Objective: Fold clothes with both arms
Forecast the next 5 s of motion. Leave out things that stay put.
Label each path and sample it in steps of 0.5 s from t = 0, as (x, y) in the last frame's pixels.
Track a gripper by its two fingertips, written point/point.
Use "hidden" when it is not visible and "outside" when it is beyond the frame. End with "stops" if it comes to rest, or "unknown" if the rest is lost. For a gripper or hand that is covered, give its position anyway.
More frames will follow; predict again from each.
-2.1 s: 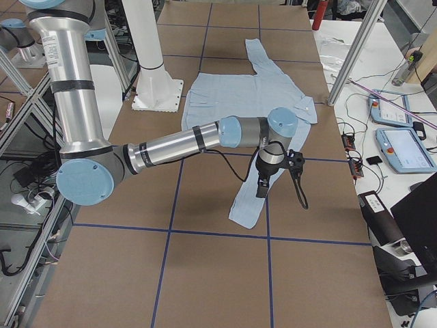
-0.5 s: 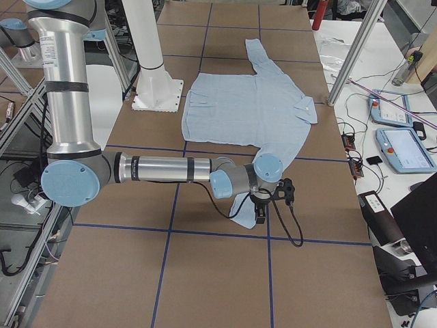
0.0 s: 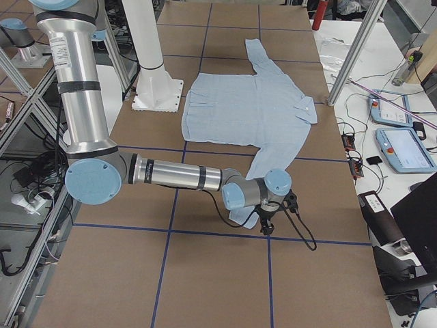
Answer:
robot's right gripper: (256, 211)/(262, 230) (254, 218)/(260, 235) (251, 218)/(257, 233) (248, 219)/(253, 233) (249, 227)/(250, 229) (255, 208)/(255, 208) (261, 153)/(261, 153) (272, 109)/(272, 109) (277, 85)/(277, 85) (273, 77)/(273, 77) (272, 76)/(272, 76)

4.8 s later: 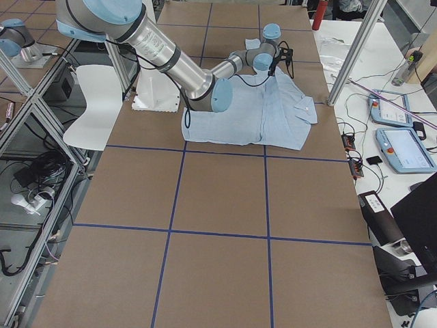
robot's left gripper: outside outside (257, 1)/(255, 5) (262, 17)/(262, 21) (257, 33)/(257, 36) (254, 37)/(254, 40) (256, 38)/(255, 40) stops
robot's right gripper: (272, 75)/(272, 76) (273, 75)/(272, 78) (273, 63)/(268, 76) (269, 78)/(265, 92) (269, 90)/(266, 104) (268, 95)/(266, 109) (268, 96)/(265, 110) (266, 97)/(264, 111) stops

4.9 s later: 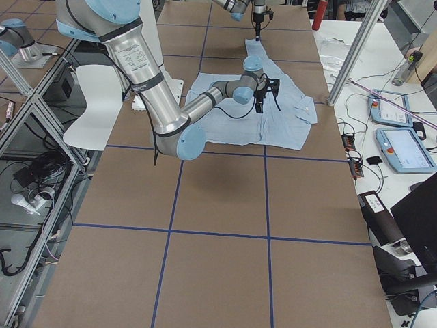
robot's left gripper: (257, 40)/(257, 42) (259, 40)/(259, 40) (265, 47)/(266, 47) (268, 73)/(268, 73) (273, 88)/(273, 88) (270, 96)/(270, 96) (270, 101)/(270, 101) (269, 101)/(274, 102) (254, 87)/(260, 87) (247, 69)/(251, 68) (247, 67)/(252, 66)
robot's right gripper: (264, 99)/(261, 113) (265, 98)/(262, 112) (267, 112)/(265, 127) (266, 127)/(264, 143) (265, 132)/(263, 148) (266, 133)/(264, 150) (267, 139)/(265, 155) (267, 138)/(265, 154) (259, 124)/(255, 140) (225, 118)/(217, 131) (200, 128)/(190, 139)

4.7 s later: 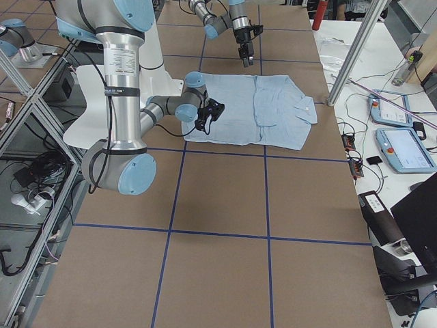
robot's left gripper: (247, 68)/(251, 66) (248, 67)/(253, 65) (248, 68)/(252, 66) (248, 68)/(252, 66) (248, 68)/(252, 66) (232, 65)/(237, 65) (206, 65)/(209, 68) (204, 69)/(207, 73) (202, 72)/(204, 76) (199, 74)/(201, 78) (201, 75)/(201, 75)
robot's right gripper: (213, 119)/(204, 131) (196, 132)/(187, 143) (194, 134)/(186, 143) (192, 136)/(186, 143) (189, 138)/(187, 140) (187, 133)/(187, 133) stops

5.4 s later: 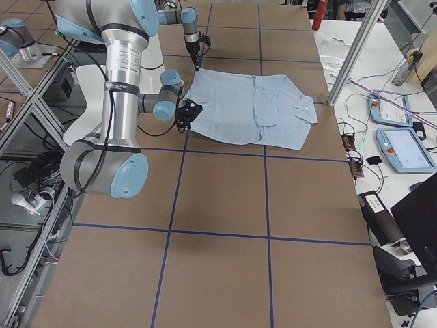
light blue shirt: (248, 109) (248, 107) (248, 105) (250, 104) (257, 105) (263, 106) (268, 107) (269, 108) stops
robot's left gripper: (198, 71)/(198, 71) (192, 64)/(192, 64) (194, 58)/(194, 58) (217, 47)/(217, 47) (234, 46)/(234, 46) (251, 48)/(251, 48) (263, 56)/(263, 56) (275, 64)/(275, 64) (280, 68)/(280, 68) stops
robot's right gripper: (189, 128)/(189, 128) (186, 123)/(186, 123) (192, 116)/(192, 116) (211, 109)/(211, 109) (224, 106)/(224, 106) (244, 110)/(244, 110) (269, 115)/(269, 116) (288, 121)/(288, 121) (293, 126)/(293, 126) (295, 131)/(295, 131) (296, 129)/(293, 134)

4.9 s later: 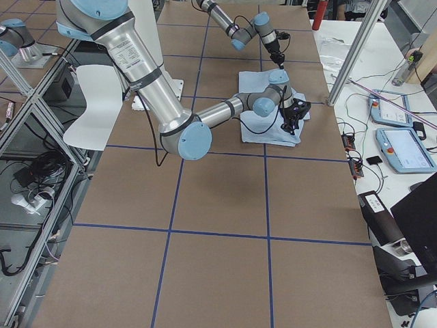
light blue shirt: (271, 109) (271, 109) (271, 109) (271, 109) (271, 109) (271, 109) (259, 113) (247, 117) (233, 119) (221, 121) (221, 121)
robot's left gripper: (282, 70)/(282, 70) (282, 68)/(284, 69) (281, 68)/(284, 68) (281, 68)/(284, 68) (281, 68)/(284, 68) (281, 67)/(283, 67) (280, 67)/(283, 67) (280, 66)/(282, 66) (266, 66)/(269, 66) (239, 70)/(246, 68) (233, 75)/(240, 76)
robot's right gripper: (296, 130)/(293, 134) (275, 127)/(269, 136) (259, 135)/(254, 143) (256, 137)/(251, 145) (252, 139)/(248, 146) (250, 138)/(250, 138) (232, 129)/(232, 129) (198, 130)/(198, 131) (170, 122)/(170, 123) (170, 109)/(164, 115) (193, 102)/(181, 114)

